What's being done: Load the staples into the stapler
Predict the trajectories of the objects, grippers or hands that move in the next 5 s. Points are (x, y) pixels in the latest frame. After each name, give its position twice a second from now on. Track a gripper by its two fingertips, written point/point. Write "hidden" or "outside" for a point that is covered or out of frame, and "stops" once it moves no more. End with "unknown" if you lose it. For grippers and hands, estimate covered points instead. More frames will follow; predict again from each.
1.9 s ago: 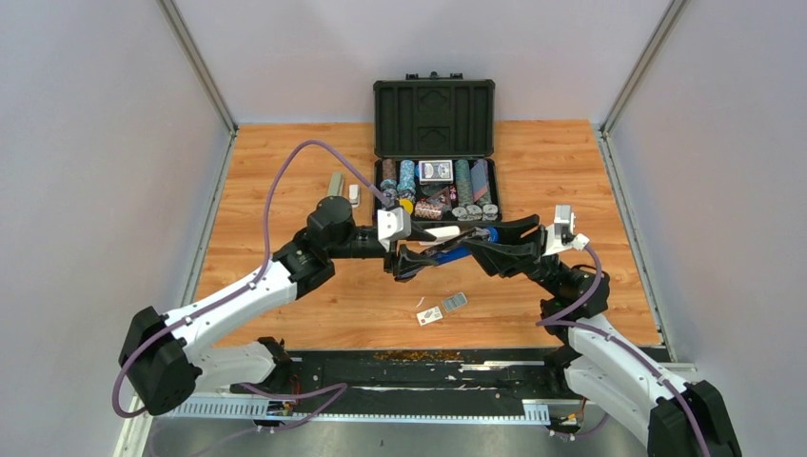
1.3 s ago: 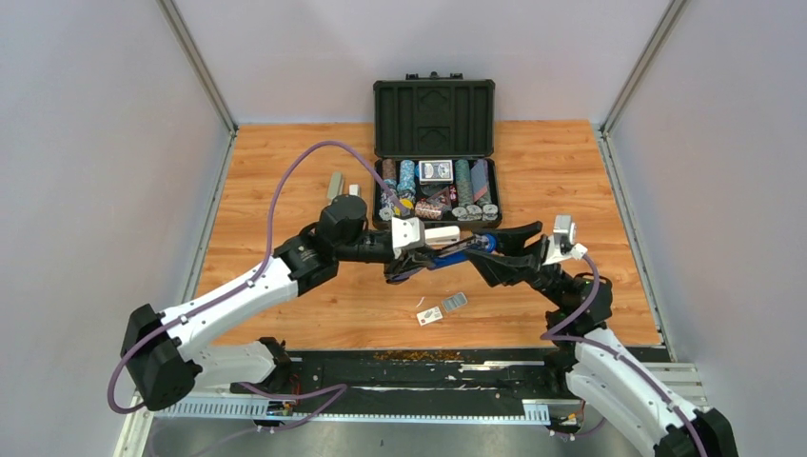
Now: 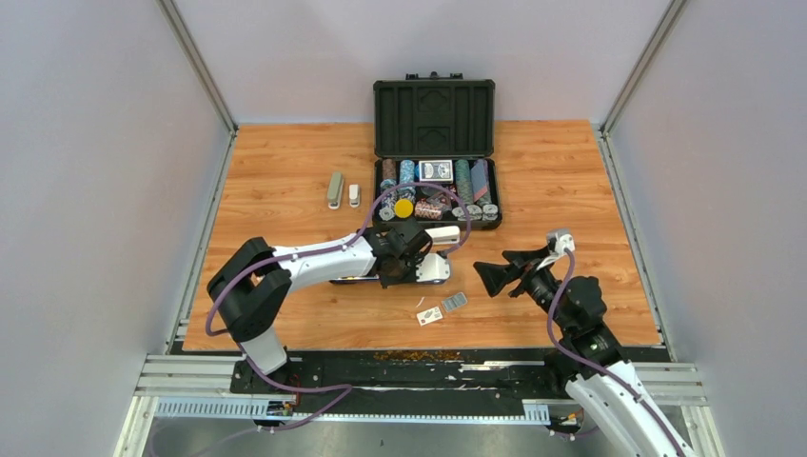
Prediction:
white stapler: (439, 235) (439, 235) hidden hidden hidden hidden (439, 235) (438, 237) (436, 241) (439, 249) (440, 253)
robot's left gripper: (393, 273)/(394, 280) (389, 248)/(396, 279) (343, 207)/(378, 234) (306, 236)/(343, 253) (285, 232)/(326, 245) (287, 231)/(327, 244) (291, 231)/(331, 245) (295, 231)/(333, 246) (300, 231)/(338, 247) (317, 232)/(351, 254) (356, 229)/(381, 260)
robot's right gripper: (475, 263)/(502, 252) (461, 271)/(486, 260) (436, 265)/(459, 247) (404, 271)/(419, 244) (395, 284)/(404, 263) (416, 256)/(430, 235) (442, 243)/(454, 227) (440, 244)/(450, 230) (440, 251)/(445, 243) (443, 252)/(449, 243) (445, 263)/(453, 250)

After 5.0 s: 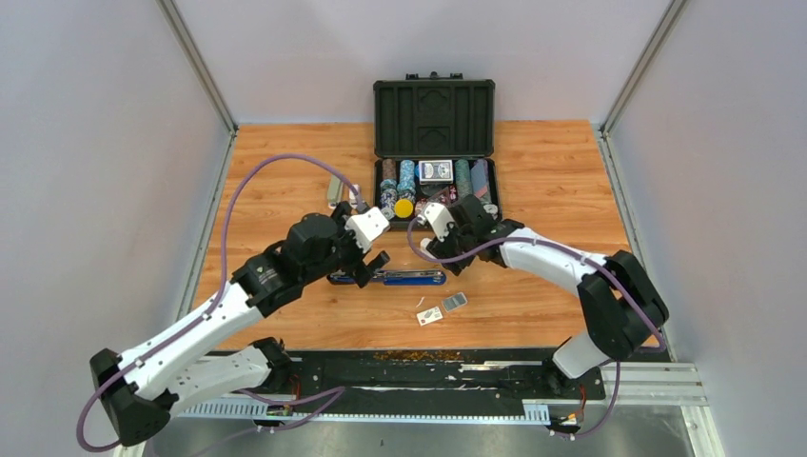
white stapler: (440, 254) (440, 255) (440, 255) (440, 255) (440, 255) (440, 255) (440, 254) (445, 242) stops
robot's left gripper: (359, 228)/(383, 260) (405, 226)/(412, 263) (439, 230)/(438, 265) (456, 237)/(451, 264) (457, 251)/(453, 267) (455, 252)/(450, 269) (453, 255)/(450, 266) (460, 224)/(462, 238) (453, 221)/(459, 233) (451, 224)/(457, 235) (451, 227)/(457, 238)
robot's right gripper: (444, 265)/(455, 249) (474, 233)/(507, 217) (511, 222)/(551, 221) (515, 220)/(555, 221) (514, 220)/(554, 221) (512, 221)/(552, 221) (506, 222)/(545, 221) (490, 231)/(526, 222) (476, 244)/(501, 235) (464, 243)/(484, 235) (466, 233)/(480, 230)

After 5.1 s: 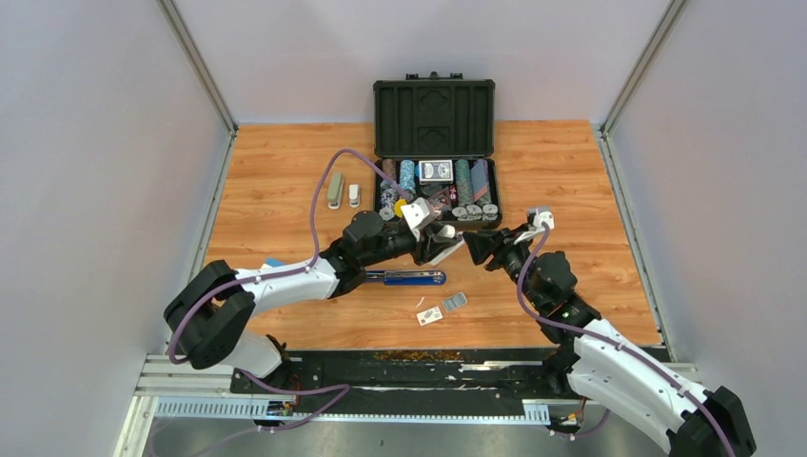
white stapler: (444, 242) (441, 247) (440, 248) (439, 249) (447, 246) (450, 249) (454, 249) (451, 253) (442, 256) (436, 257) hidden
robot's left gripper: (450, 230)/(456, 241) (446, 233)/(453, 244) (446, 231)/(453, 241) (441, 231)/(450, 241) (427, 226)/(435, 235) (410, 245)/(417, 249) (389, 219)/(398, 223) (421, 218)/(439, 244) (447, 243)/(453, 269) (450, 253)/(451, 261) (419, 263)/(421, 271)
robot's right gripper: (465, 232)/(478, 229) (457, 232)/(467, 232) (452, 229)/(459, 231) (453, 232)/(454, 232) (491, 221)/(492, 222) (494, 235)/(495, 236) (494, 231)/(495, 231) (484, 233)/(486, 233) (472, 234)/(474, 234) (470, 237)/(471, 237) (467, 243)/(484, 242)

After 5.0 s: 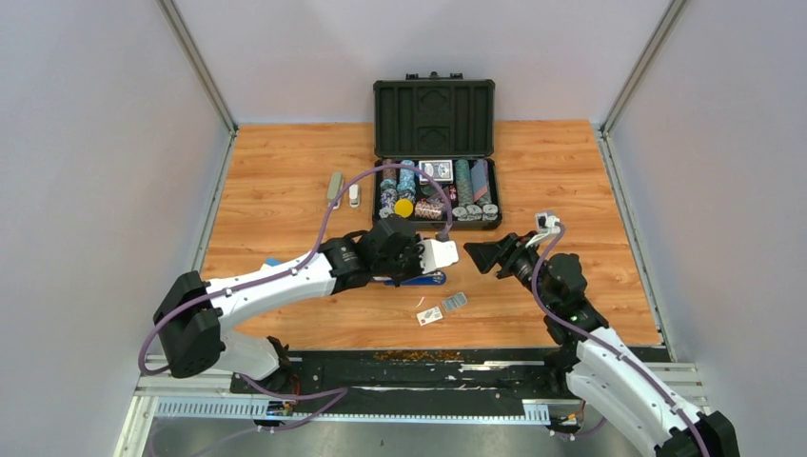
white stapler: hidden (386, 292) (383, 301) (376, 304) stops
robot's left gripper: (421, 263)/(423, 271) (387, 289)/(387, 297) (384, 303)/(383, 311) (384, 305)/(382, 315) (390, 278)/(388, 304) (350, 233)/(376, 267) (313, 235)/(350, 255) (288, 236)/(328, 250) stops
robot's right gripper: (467, 243)/(482, 242) (482, 245)/(511, 242) (486, 250)/(518, 247) (486, 254)/(519, 251) (482, 261)/(516, 263) (465, 276)/(496, 274) (454, 288)/(477, 279) (451, 297)/(461, 291) (453, 299)/(459, 294) stops

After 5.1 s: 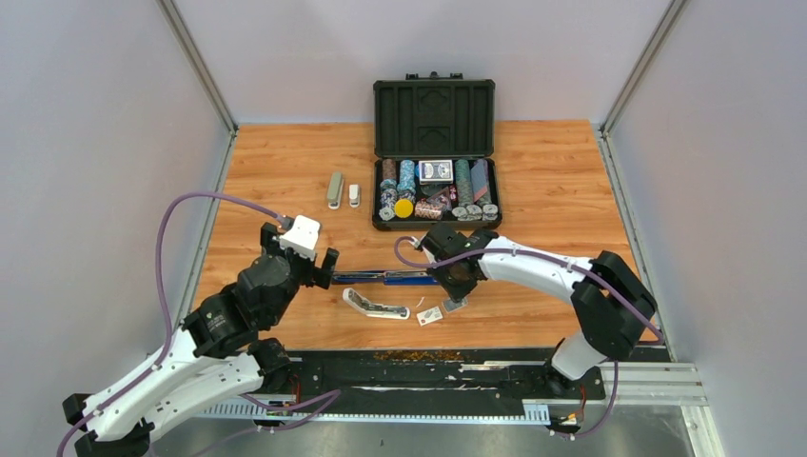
robot's left gripper: (293, 234)/(332, 250) (281, 234)/(322, 247) (258, 235)/(302, 241) (244, 236)/(287, 236) stops
robot's right gripper: (455, 298)/(458, 295) (434, 294)/(437, 290) (400, 300)/(402, 296) (385, 306)/(386, 301) stops

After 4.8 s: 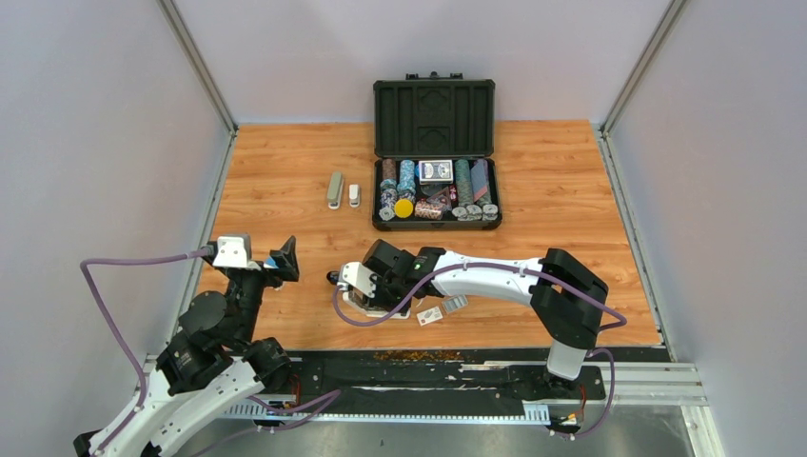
robot's left gripper: (249, 234)/(292, 235) (249, 234)/(292, 235) (250, 234)/(293, 235) (250, 234)/(293, 235) (250, 234)/(294, 235) (250, 234)/(293, 235) (250, 234)/(293, 235) (251, 233)/(294, 235) (252, 233)/(295, 235) (255, 233)/(298, 236) (291, 239)/(330, 245)
robot's right gripper: (389, 309)/(390, 304) (389, 310)/(390, 306) (389, 307)/(389, 303) (390, 304)/(390, 300) (390, 307)/(391, 303) (390, 308)/(390, 304) (390, 309)/(391, 304) (391, 309)/(391, 305) (391, 312)/(392, 303) (386, 310)/(390, 290) (403, 317)/(408, 292)

